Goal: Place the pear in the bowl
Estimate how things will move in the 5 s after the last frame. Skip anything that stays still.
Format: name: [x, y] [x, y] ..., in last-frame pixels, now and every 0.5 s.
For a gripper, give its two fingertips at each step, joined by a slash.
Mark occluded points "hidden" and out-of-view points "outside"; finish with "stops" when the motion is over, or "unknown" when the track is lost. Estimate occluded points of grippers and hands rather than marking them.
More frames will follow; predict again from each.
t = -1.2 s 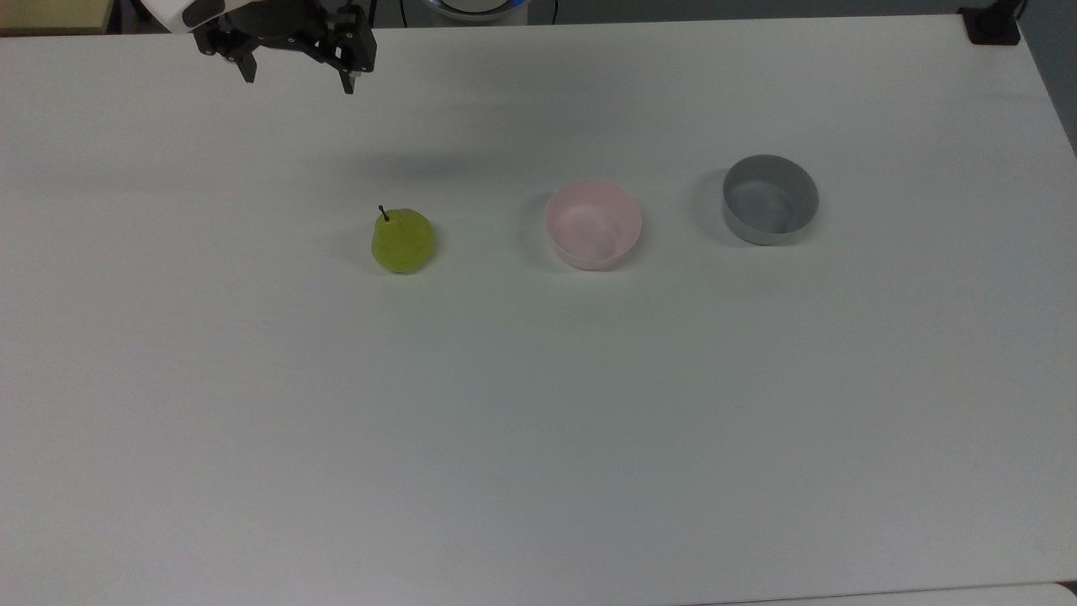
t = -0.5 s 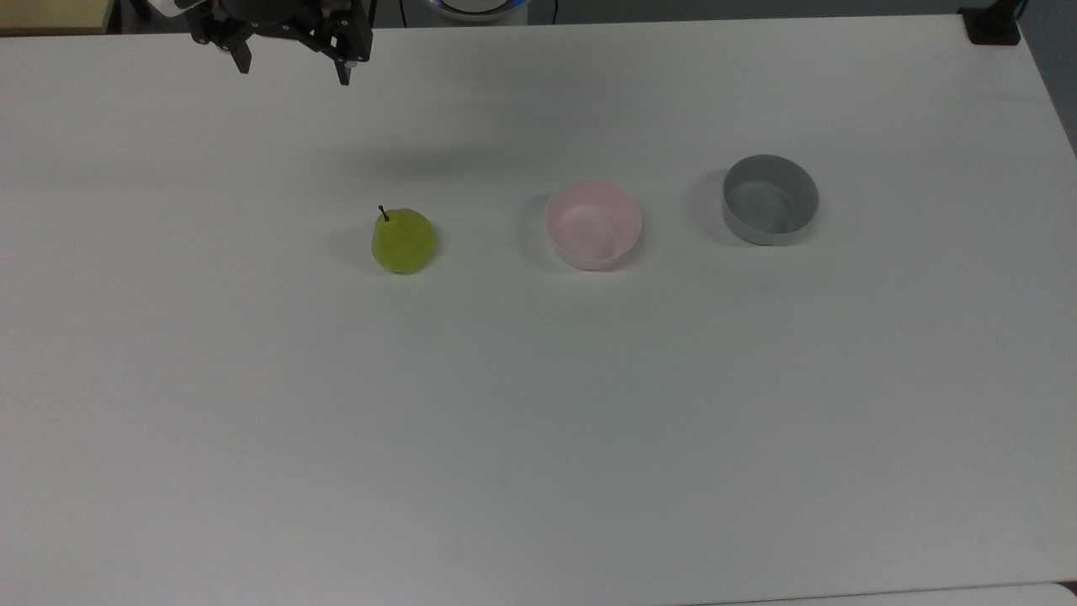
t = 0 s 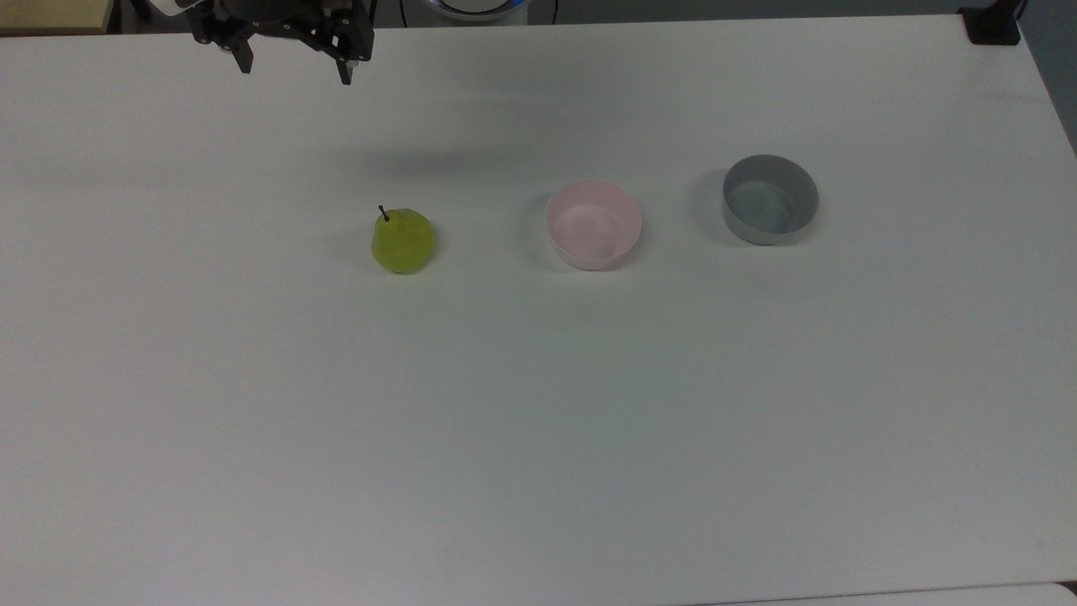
green pear: [404, 241] [404, 241] [404, 241] [404, 241] [405, 241] [407, 242] [399, 220] [411, 190] [487, 186] [572, 192] [591, 216]
gripper: [253, 64]/[345, 76] [257, 74]/[347, 85] [282, 152]/[364, 160] [344, 205]/[419, 206] [361, 230]/[432, 229] [377, 236]/[435, 234] [369, 224]/[430, 222] [354, 180]/[422, 180] [469, 185]/[535, 183] [544, 186]/[607, 183] [570, 221]/[628, 219]

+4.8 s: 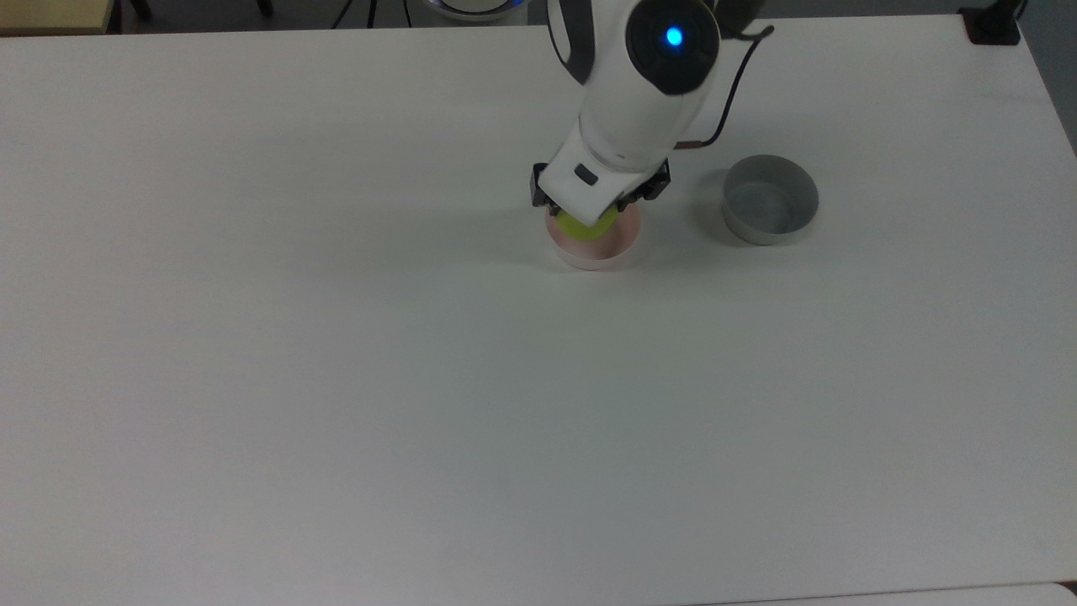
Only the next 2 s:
green pear: [586, 207] [598, 229] stops
gripper: [557, 207]/[617, 204] [575, 229]/[633, 227] [564, 230]/[633, 228] [535, 185]/[612, 185] [400, 124]/[488, 129]

